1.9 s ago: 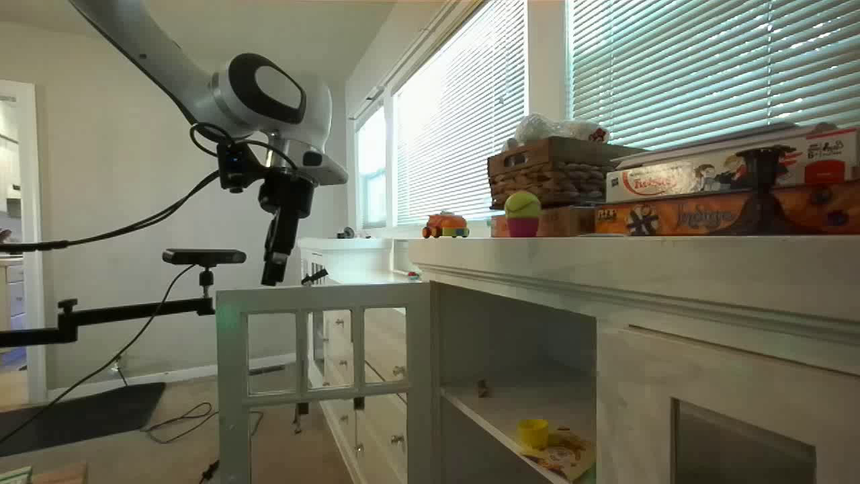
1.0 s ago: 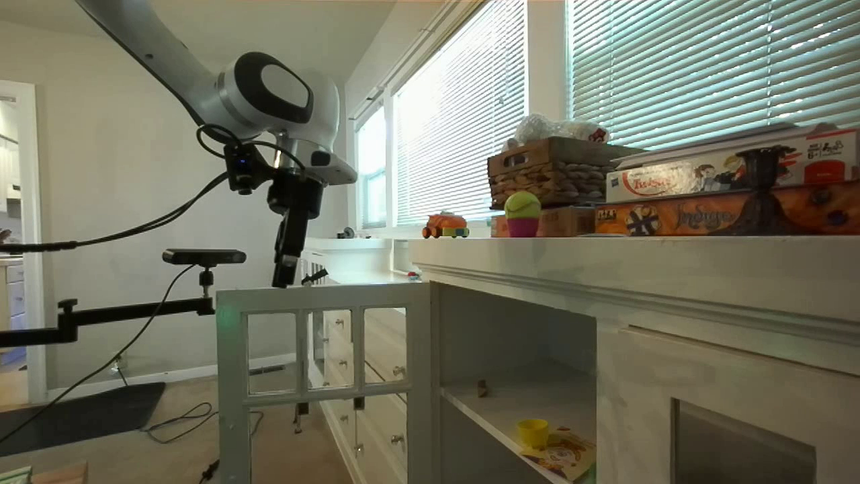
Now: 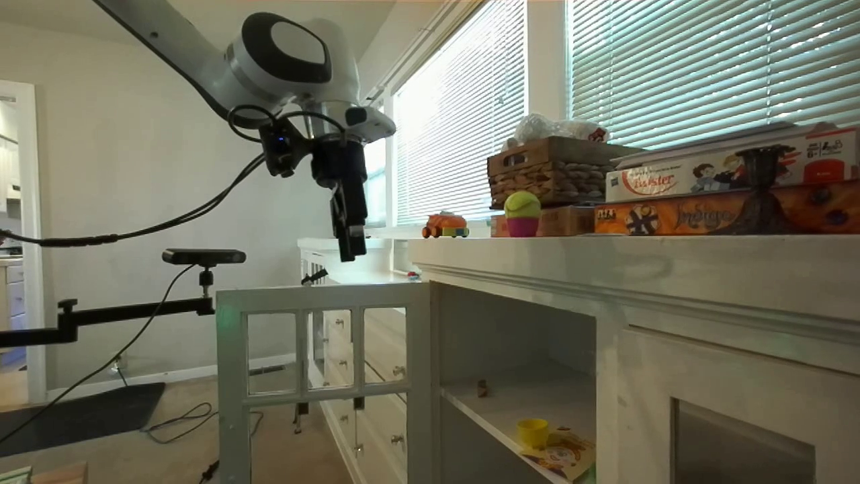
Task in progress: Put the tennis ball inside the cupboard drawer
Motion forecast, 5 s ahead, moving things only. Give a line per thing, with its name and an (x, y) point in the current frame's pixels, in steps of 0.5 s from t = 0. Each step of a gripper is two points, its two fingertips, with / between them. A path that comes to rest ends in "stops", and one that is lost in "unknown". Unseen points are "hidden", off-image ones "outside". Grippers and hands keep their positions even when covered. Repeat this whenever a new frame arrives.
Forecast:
gripper: (360, 255)/(351, 261) (422, 185)/(406, 202) (467, 158)/(447, 176) (483, 154)/(459, 171) (505, 173)/(474, 182) (518, 180)/(484, 190) (531, 190)/(494, 200) (536, 199)/(505, 207) (535, 201)/(513, 207) (535, 199)/(509, 206) (543, 191)/(505, 202)

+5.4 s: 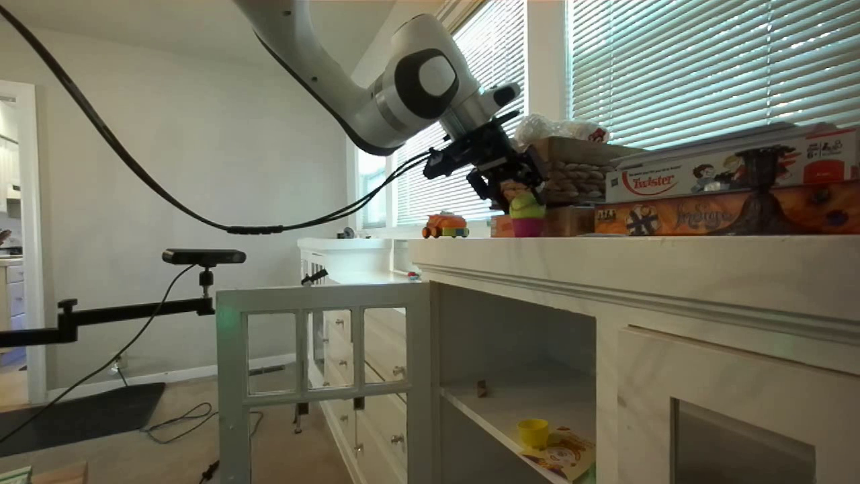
yellow-green tennis ball: (528, 208) (527, 207) (487, 186) (458, 239) (431, 304) (404, 369) (435, 393) (452, 389) (453, 389) (462, 385) (482, 380)
gripper: (542, 202)/(509, 211) (540, 206)/(513, 213) (505, 181)/(480, 190) (431, 190)/(405, 199) (398, 268)/(374, 272) (415, 368)/(390, 364) (449, 394)/(423, 389) (466, 389)/(441, 384) (466, 391)/(441, 386) (472, 385)/(446, 381) (500, 377)/(471, 374)

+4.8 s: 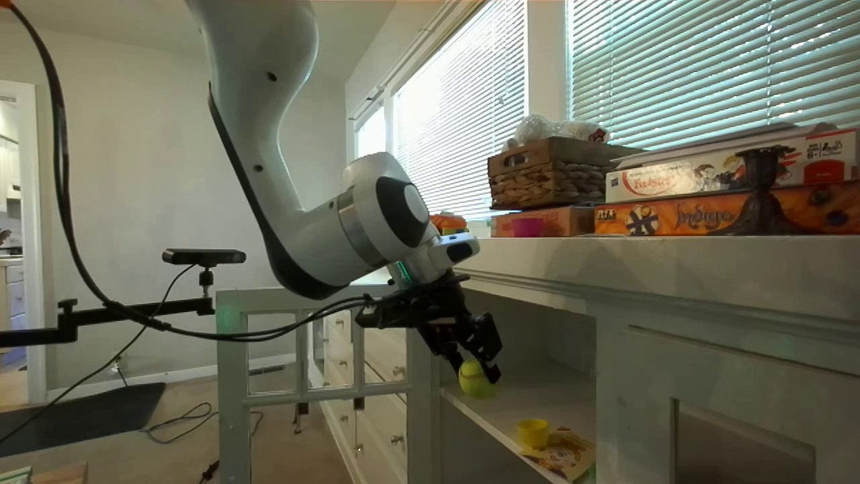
yellow-green tennis ball: (477, 378) (488, 382) (494, 389) (495, 391) (496, 396) (495, 407) (497, 406) (500, 405) (500, 406) (503, 412) (512, 414)
gripper: (492, 378)/(464, 374) (502, 383)/(473, 379) (506, 388)/(479, 386) (507, 393)/(480, 391) (508, 395)/(480, 393) (506, 408)/(479, 402) (503, 405)/(479, 397) (509, 400)/(485, 393) (512, 408)/(487, 401) (509, 412)/(485, 404) (519, 419)/(499, 407)

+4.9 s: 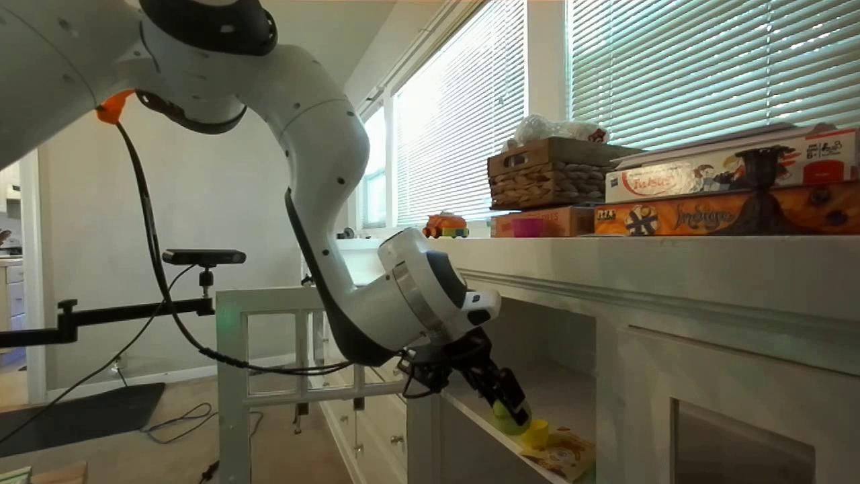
gripper: (519, 418)/(498, 407) (514, 416)/(498, 403) (521, 420)/(505, 407) (522, 424)/(505, 411) (526, 420)/(509, 408) (531, 409)/(513, 401) (532, 412)/(513, 405) stops

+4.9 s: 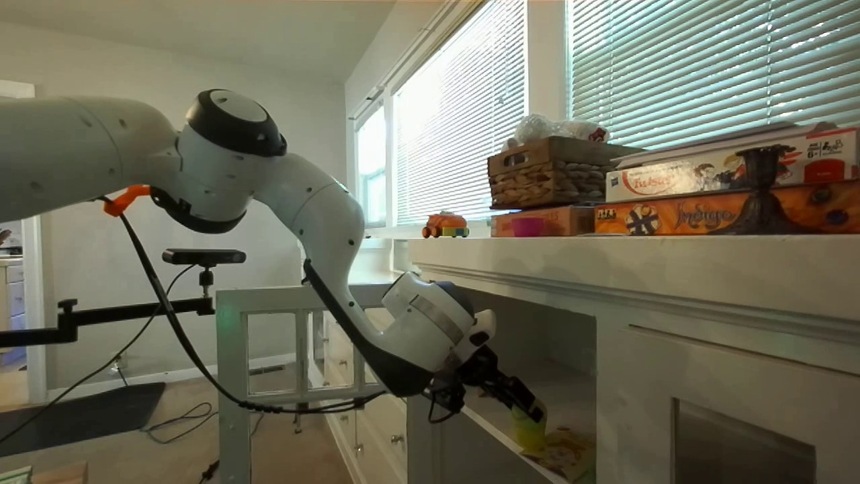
gripper: (534, 416)/(515, 409) (536, 414)/(511, 406) (537, 414)/(511, 405) (540, 401)/(514, 393) (533, 396)/(508, 393) (499, 398)/(470, 398) (465, 389)/(434, 390) (468, 366)/(439, 369) (424, 383)/(407, 387) (407, 382)/(392, 374) (417, 379)/(394, 365)

